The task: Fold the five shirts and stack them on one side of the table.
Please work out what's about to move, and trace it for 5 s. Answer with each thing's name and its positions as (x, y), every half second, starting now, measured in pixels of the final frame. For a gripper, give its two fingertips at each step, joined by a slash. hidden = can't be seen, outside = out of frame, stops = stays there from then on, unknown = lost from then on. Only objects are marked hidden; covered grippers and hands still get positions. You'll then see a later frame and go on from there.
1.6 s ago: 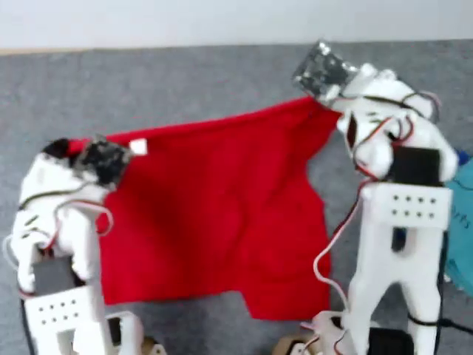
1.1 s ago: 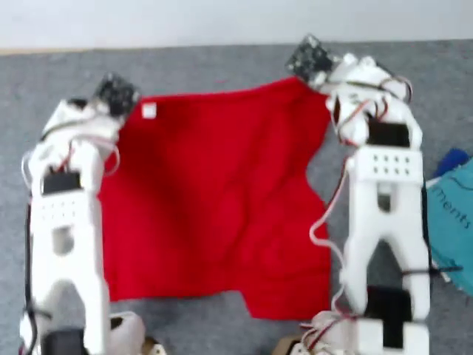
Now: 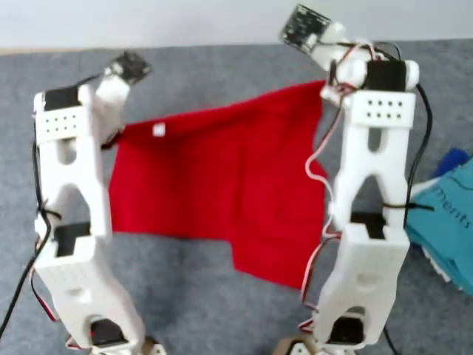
red shirt: (234, 180) (230, 191) (226, 203) (224, 205) stops
left gripper: (109, 143)/(104, 145) (106, 167)/(101, 168) (102, 190)/(97, 191) (102, 196)/(97, 198) (102, 198)/(98, 200) (99, 197)/(95, 200) (91, 194)/(87, 198) (103, 212)/(98, 216) (118, 225)/(109, 228) (126, 215)/(105, 219) (130, 203)/(107, 207)
right gripper: (335, 97)/(341, 94) (336, 162)/(342, 159) (337, 227)/(343, 224) (333, 234)/(339, 231) (327, 226)/(333, 222) (320, 214)/(328, 209) (312, 192)/(325, 183) (308, 180)/(324, 168) (308, 182)/(324, 170) (306, 187)/(323, 177) (307, 185)/(323, 176)

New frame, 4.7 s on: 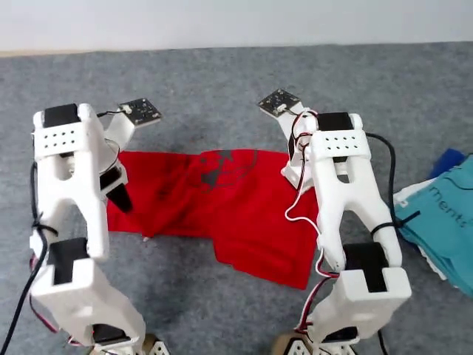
red shirt: (224, 207) (224, 206) (223, 205) (223, 204) (226, 202) (229, 200) (233, 199) stops
left gripper: (129, 211)/(103, 215) (130, 198)/(109, 202) (132, 186)/(114, 189) (134, 173)/(120, 176) (129, 164)/(118, 167) (125, 155)/(115, 158) (119, 145)/(111, 148) (113, 133)/(105, 136) (126, 146)/(118, 149) (145, 179)/(138, 181) (144, 199)/(136, 200)
right gripper: (305, 189)/(322, 179) (308, 182)/(323, 173) (311, 175)/(323, 168) (314, 167)/(324, 162) (312, 170)/(321, 165) (309, 173)/(318, 168) (319, 172)/(327, 168) (309, 154)/(318, 150) (297, 170)/(305, 165) (293, 220)/(301, 216) (297, 252)/(304, 248)

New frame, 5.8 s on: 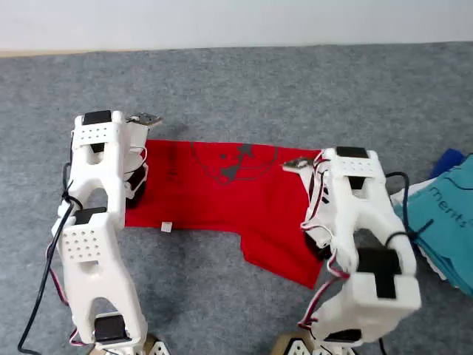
red shirt: (235, 200) (235, 200) (235, 200) (235, 200) (235, 200) (233, 196) (231, 192) (225, 183) stops
left gripper: (133, 207)/(125, 207) (159, 194)/(151, 193) (214, 200)/(205, 196) (269, 250)/(259, 239) (280, 284)/(268, 260) (279, 261)/(271, 247) (279, 238)/(274, 233) (267, 200)/(262, 196) (266, 188)/(260, 183) (220, 184)/(206, 182) (174, 179)/(152, 181)
right gripper: (321, 259)/(328, 254) (337, 252)/(345, 248) (360, 246)/(369, 241) (440, 281)/(446, 286) (440, 281)/(446, 286) (440, 281)/(446, 286) (440, 281)/(446, 286) (440, 281)/(446, 286) (440, 281)/(446, 286) (435, 276)/(442, 281) (430, 270)/(438, 275)

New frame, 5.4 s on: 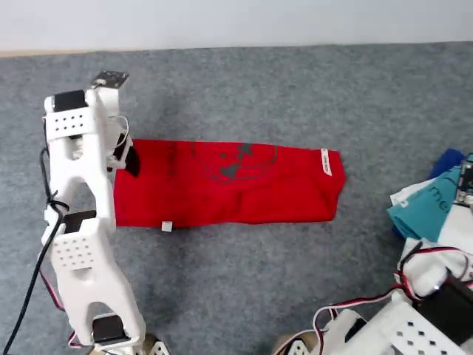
red shirt: (225, 183) (223, 184) (217, 184) (222, 183) (247, 183) (268, 183) (272, 183) stops
left gripper: (137, 176)/(109, 180) (139, 191)/(111, 193) (126, 185)/(120, 186) (145, 174)/(139, 174) (229, 169)/(223, 166) (289, 172)/(283, 169) (306, 180)/(298, 173) (306, 180)/(287, 163) (219, 142)/(198, 133) (135, 133)/(115, 132) (54, 170)/(43, 173)
right gripper: (426, 266)/(435, 271) (426, 266)/(435, 271) (426, 266)/(435, 271) (426, 266)/(435, 271) (426, 266)/(435, 271) (426, 266)/(435, 271) (426, 266)/(435, 271) (421, 265)/(429, 269) (391, 256)/(400, 259) (358, 239)/(367, 240) (320, 209)/(329, 209)

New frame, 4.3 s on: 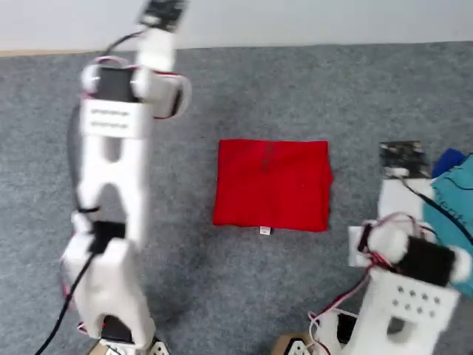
red shirt: (273, 185) (273, 185) (273, 185) (276, 183) (316, 163) (318, 155) stops
left gripper: (167, 118)/(144, 115) (86, 155)/(72, 157) (6, 192)/(0, 198) (4, 192)/(0, 199) (4, 192)/(0, 199) (4, 192)/(0, 199) (6, 195)/(0, 202) stops
right gripper: (373, 251)/(382, 253) (335, 221)/(344, 222) (297, 191)/(307, 190) (300, 189)/(310, 189) (346, 163)/(354, 159) (353, 150)/(361, 147) (347, 141)/(360, 146) (314, 148)/(343, 167) (308, 151)/(341, 175) (308, 158)/(341, 185) (308, 170)/(335, 193)

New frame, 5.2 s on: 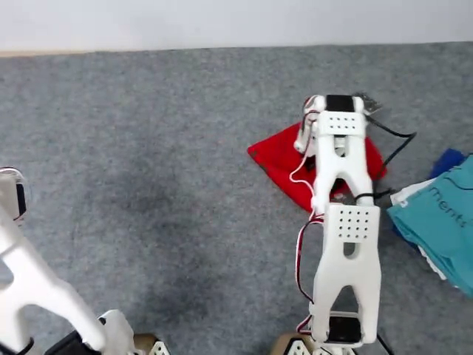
red shirt: (319, 155) (330, 142) (381, 149) (424, 160) (438, 185) (452, 209) (456, 223) (457, 234) (455, 243) (452, 244) (452, 238)
right gripper: (310, 169)/(333, 189) (332, 149)/(346, 157) (386, 152)/(398, 160) (432, 160)/(442, 169) (451, 190)/(456, 199) (469, 220)/(470, 230) outside outside (429, 218)/(459, 240) (403, 201)/(435, 222) outside

